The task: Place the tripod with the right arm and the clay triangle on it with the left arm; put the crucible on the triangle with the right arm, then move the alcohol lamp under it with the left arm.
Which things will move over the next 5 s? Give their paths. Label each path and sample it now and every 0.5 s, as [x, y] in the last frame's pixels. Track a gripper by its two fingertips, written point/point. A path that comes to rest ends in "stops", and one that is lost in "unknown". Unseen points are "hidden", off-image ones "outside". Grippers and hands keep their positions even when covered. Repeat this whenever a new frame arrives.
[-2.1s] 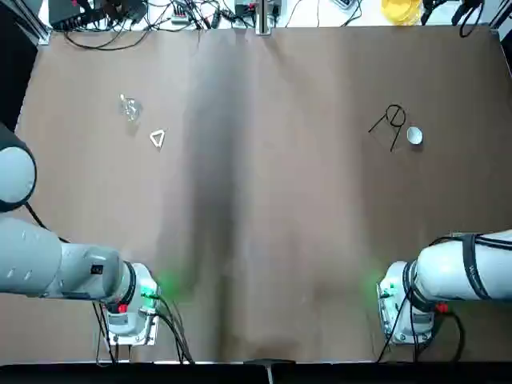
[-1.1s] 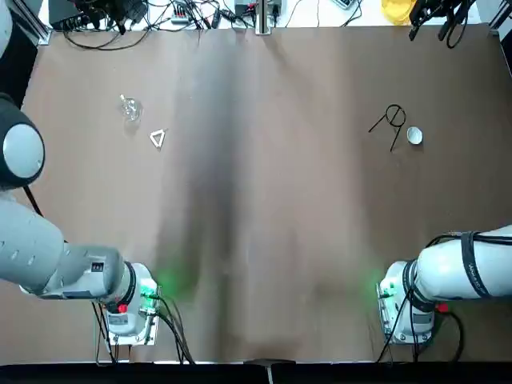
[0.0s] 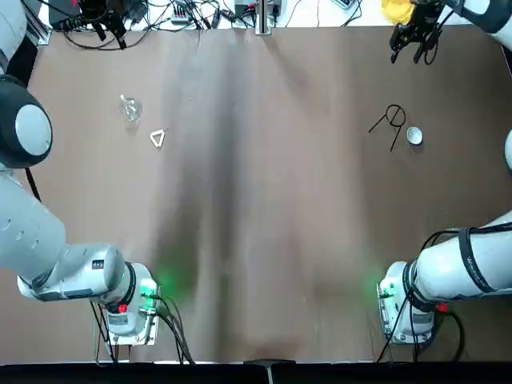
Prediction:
black wire tripod: [390, 125] [390, 125] [390, 125] [390, 125] [390, 125] [390, 125] [391, 124] [391, 122] [380, 110] [366, 100] [329, 93]
white clay triangle: [158, 138] [158, 138] [158, 138] [158, 138] [158, 138] [158, 138] [158, 139] [158, 136] [157, 118] [157, 101] [166, 82]
left gripper: [103, 40]/[124, 49] [118, 64]/[138, 70] [125, 88]/[145, 92] [135, 116]/[156, 111] [142, 136]/[160, 127] [149, 146]/[160, 139] [153, 146]/[158, 143] [153, 142]/[158, 139] [154, 122]/[159, 120] [156, 103]/[161, 100] [164, 86]/[169, 84]
right gripper: [393, 62]/[416, 62] [386, 84]/[402, 84] [386, 102]/[401, 101] [385, 113]/[397, 112] [383, 118]/[393, 116] [383, 120]/[390, 120] [386, 120]/[389, 120] [385, 118]/[388, 118] [372, 107]/[376, 107] [358, 95]/[362, 95] [321, 88]/[324, 88]

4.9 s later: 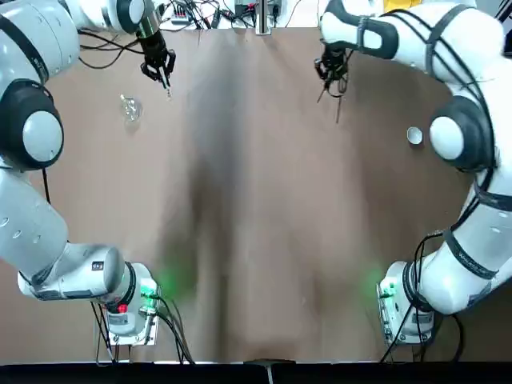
black wire tripod: [333, 94] [303, 91] [285, 97] [269, 103] [262, 110] [261, 114] [259, 116] [258, 117] [256, 121] stops
white clay triangle: [166, 83] [170, 74] [170, 71] [170, 68] [172, 68] [171, 65] [171, 63] [172, 63] [173, 62] [173, 60] [172, 57]
left gripper: [164, 87]/[169, 86] [168, 78]/[173, 77] [168, 76]/[173, 74] [169, 74]/[173, 72] [169, 73]/[174, 71] [169, 69]/[174, 68] [170, 66]/[175, 65] [171, 66]/[176, 65] [171, 66]/[176, 65] [170, 65]/[175, 63] [171, 62]/[175, 60]
right gripper: [325, 89]/[328, 89] [294, 85]/[297, 85] [277, 92]/[280, 92] [260, 100]/[264, 100] [254, 109]/[257, 109] [251, 114]/[255, 114] [249, 115]/[253, 115] [248, 115]/[252, 115] [246, 113]/[251, 114] [240, 111]/[252, 112] [245, 96]/[263, 98]

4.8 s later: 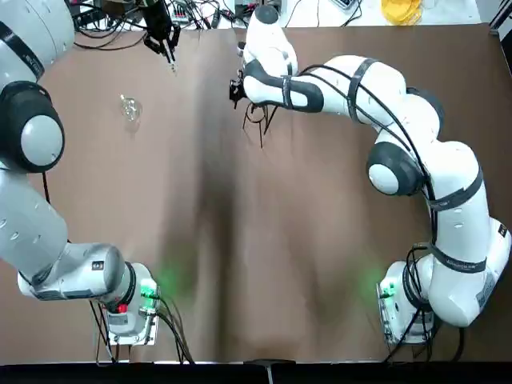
white clay triangle: [171, 58] [174, 57] [203, 65] [240, 71] [256, 79] [264, 84] [264, 89] [262, 97] [259, 102] [258, 105] [257, 108]
white crucible: hidden hidden [414, 135] [414, 135] [414, 135] [414, 135] [414, 135] [414, 136] [414, 137] [409, 131] [397, 117]
left gripper: [170, 62]/[174, 61] [174, 61]/[178, 60] [201, 68]/[206, 66] [239, 76]/[244, 73] [255, 83]/[260, 80] [264, 87]/[268, 85] [263, 92]/[268, 90] [260, 99]/[265, 97] [257, 103]/[262, 101] [255, 107]/[260, 104] [253, 109]/[258, 107]
right gripper: [235, 109]/[253, 110] [264, 75]/[282, 79] [347, 34]/[365, 38] [415, 49]/[433, 53] [416, 95]/[430, 98] [417, 124]/[428, 127] [417, 133]/[426, 136] [417, 138]/[422, 141] [418, 139]/[422, 141] [414, 132]/[417, 134] [403, 116]/[406, 119]

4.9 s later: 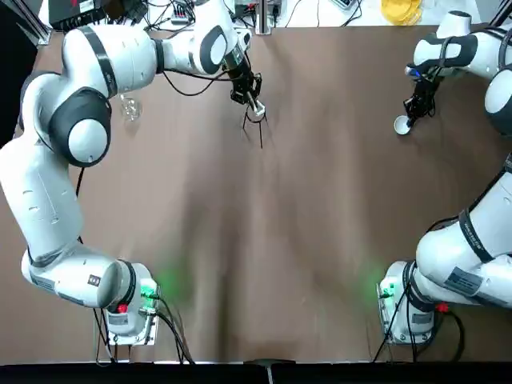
white crucible: [402, 125] [384, 95] [369, 76] [360, 74] [340, 68] [303, 61] [272, 72] [262, 87] [256, 99] [255, 108] [254, 111]
left gripper: [254, 109]/[258, 106] [251, 111]/[256, 108] [249, 113]/[255, 110] [247, 114]/[255, 110] [232, 104]/[245, 98] [194, 78]/[217, 71] [148, 64]/[170, 58] [119, 70]/[138, 68] [97, 75]/[113, 78] [89, 73]/[104, 78] [88, 73]/[101, 79]
right gripper: [408, 124]/[411, 126] [390, 95]/[393, 97] [376, 77]/[379, 79] [366, 74]/[370, 77] [346, 70]/[349, 72] [310, 64]/[313, 66] [276, 76]/[279, 78] [266, 92]/[269, 94] [261, 103]/[264, 105] [260, 111]/[263, 113] [259, 115]/[262, 118]

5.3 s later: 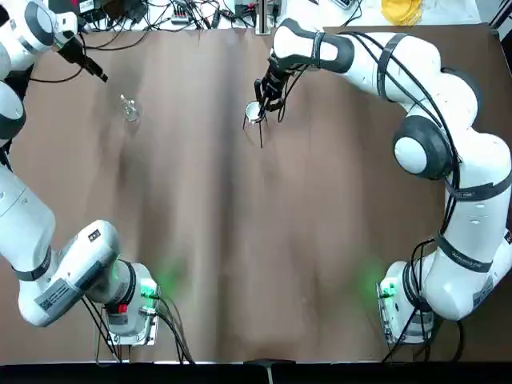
glass alcohol lamp: [130, 108] [130, 108] [130, 108] [130, 108] [130, 108] [130, 108] [130, 107] [130, 106] [139, 107] [157, 111] [181, 127]
left gripper: [97, 75]/[106, 82] [104, 89]/[109, 87] [110, 104]/[113, 92] [117, 117]/[116, 97] [123, 116]/[121, 95] [128, 115]/[125, 95] [131, 115]/[127, 96] [133, 115]/[130, 97] [143, 116]/[140, 99] [159, 119]/[156, 102] [183, 135]/[181, 118]
right gripper: [258, 115]/[262, 118] [259, 113]/[264, 117] [259, 111]/[265, 115] [263, 108]/[268, 112] [304, 77]/[310, 81] [345, 49]/[351, 53] [379, 36]/[387, 39] [414, 22]/[423, 25] [419, 20]/[434, 23] [410, 22]/[436, 24] [415, 16]/[445, 20]

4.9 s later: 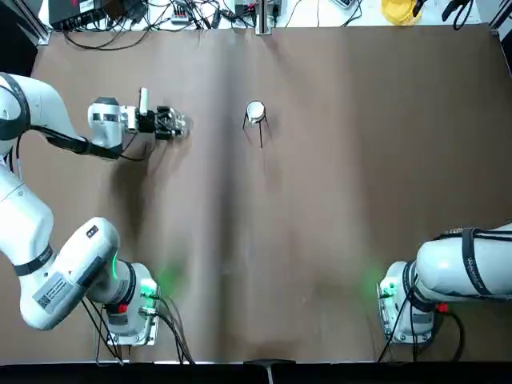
glass alcohol lamp: [178, 125] [199, 142] [217, 147] [232, 145] [242, 137] [246, 135] [247, 136] [247, 138] stops
left gripper: [180, 133]/[178, 116] [201, 149]/[200, 132] [221, 157]/[221, 139] [237, 155]/[236, 137] [247, 149]/[245, 131] [251, 148]/[249, 130] [252, 147]/[250, 129] [252, 149]/[249, 129] [252, 147]/[248, 128] [251, 146]/[246, 126] [250, 143]/[245, 124]
right gripper: [414, 16]/[444, 20] [419, 15]/[449, 20] [422, 14]/[452, 20] stops

